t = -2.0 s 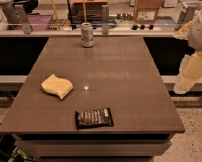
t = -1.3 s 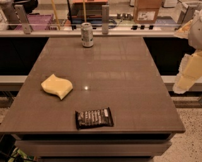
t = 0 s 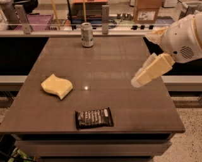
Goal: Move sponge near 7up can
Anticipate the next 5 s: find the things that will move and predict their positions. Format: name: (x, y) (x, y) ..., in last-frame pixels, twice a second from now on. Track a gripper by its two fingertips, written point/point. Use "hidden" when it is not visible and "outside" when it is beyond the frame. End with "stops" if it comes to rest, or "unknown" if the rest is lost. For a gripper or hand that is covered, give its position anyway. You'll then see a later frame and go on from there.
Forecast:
robot gripper: (134, 84)/(146, 35) (119, 88)/(136, 40) (105, 90)/(129, 45) (97, 91)/(123, 48) (92, 92)/(120, 50) (89, 92)/(116, 51) (87, 93)/(112, 53) (76, 100)/(103, 60) (67, 103)/(95, 64) (60, 103)/(88, 67) (52, 104)/(82, 70)

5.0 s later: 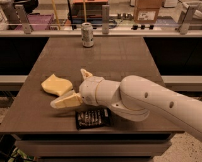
yellow sponge: (57, 86) (57, 86) (57, 86) (57, 86) (56, 86) (55, 86) (53, 87) (53, 86) (54, 81) (57, 73) (63, 62)
robot gripper: (52, 104)/(82, 70) (45, 105)/(78, 71) (41, 105)/(75, 71) (43, 105)/(76, 72) (46, 99)/(71, 75) (49, 93)/(64, 78) (50, 91)/(61, 80) (50, 90)/(60, 80) (52, 85)/(62, 75) (57, 76)/(65, 66) (63, 64)/(71, 55)

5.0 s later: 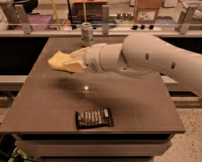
yellow sponge: (63, 62) (75, 51) (86, 44) (92, 40) (99, 38) (101, 40) (102, 43) (102, 45) stops
robot gripper: (63, 64)/(71, 55) (76, 52)/(83, 44) (86, 44)/(92, 37) (93, 39)/(99, 33) (99, 38)/(106, 32) (101, 40)/(108, 34) (102, 42)/(108, 37) (102, 44)/(107, 39) (101, 45)/(107, 39) (100, 45)/(106, 39) (99, 46)/(107, 39)

